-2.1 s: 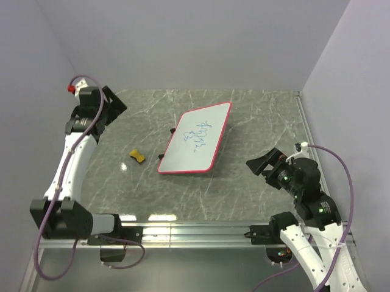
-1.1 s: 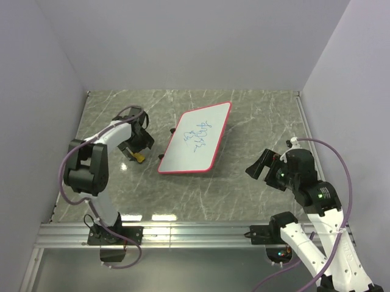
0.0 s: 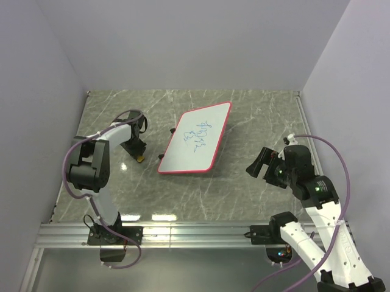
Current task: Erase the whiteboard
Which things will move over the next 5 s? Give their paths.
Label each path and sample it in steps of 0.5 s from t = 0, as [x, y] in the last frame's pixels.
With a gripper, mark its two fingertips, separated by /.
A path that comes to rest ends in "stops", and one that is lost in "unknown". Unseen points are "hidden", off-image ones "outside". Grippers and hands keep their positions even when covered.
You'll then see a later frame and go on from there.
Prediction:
yellow eraser: [137, 156] [143, 146] [179, 132] [207, 124] [205, 136] [196, 145] [197, 149] [209, 147] [187, 141] [191, 137] [204, 135]
robot's left gripper: [137, 158]/[140, 155] [142, 150]/[145, 147] [173, 118]/[177, 116] [204, 125]/[208, 124] [209, 136]/[213, 136] [182, 153]/[186, 153] [218, 145]/[221, 145] [202, 151]/[205, 150] [185, 146]/[189, 144] [192, 138]/[196, 137] [204, 137]/[208, 137]
robot's right gripper: [248, 169]/[266, 176] [236, 146]/[253, 153] [225, 123]/[241, 132] [219, 133]/[226, 137] [218, 133]/[218, 133] stops

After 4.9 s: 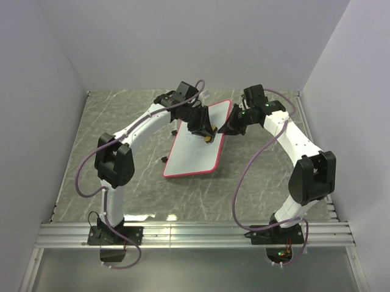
yellow eraser: [210, 135] [178, 137] [191, 136] [208, 137] [182, 140] [183, 144] [205, 150] [197, 150] [186, 137] [206, 123] [210, 122]
robot's left gripper: [210, 136]/[213, 136] [178, 140]/[182, 138] [193, 138]/[197, 137] [208, 141]/[211, 140] [177, 145]/[180, 144] [178, 146]/[182, 145] [206, 152]/[209, 152] [194, 152]/[198, 151] [189, 134]/[192, 134] [209, 125]/[212, 124] [210, 125]/[213, 124]

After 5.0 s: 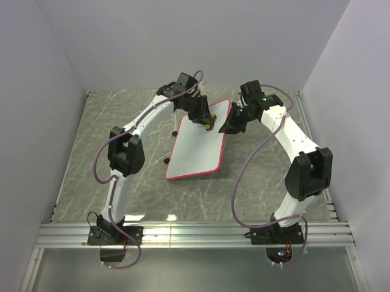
yellow eraser: [210, 122] [182, 126] [192, 125] [206, 128] [183, 123] [188, 115] [167, 108] [145, 125] [136, 151] stops
red-framed whiteboard: [199, 141] [197, 140] [197, 139] [196, 141] [195, 140] [192, 141] stops
robot's left gripper: [210, 125]/[213, 124] [183, 129]/[187, 129] [193, 127]/[197, 128] [207, 130]/[210, 130] [181, 125]/[185, 125] [211, 121]/[215, 122] [167, 107]/[171, 106] [133, 135]/[137, 134] [130, 153]/[140, 149] [124, 148]/[143, 140] [127, 122]/[147, 112]
robot's right gripper: [221, 132]/[221, 133] [219, 132]/[220, 133] [218, 131]/[219, 132] [217, 131]/[219, 132] [216, 132]/[218, 132] [214, 131]/[216, 132] [207, 131]/[209, 131] [204, 126]/[207, 127] [211, 127]/[224, 133] [226, 131]/[239, 136] [235, 154]/[247, 157]

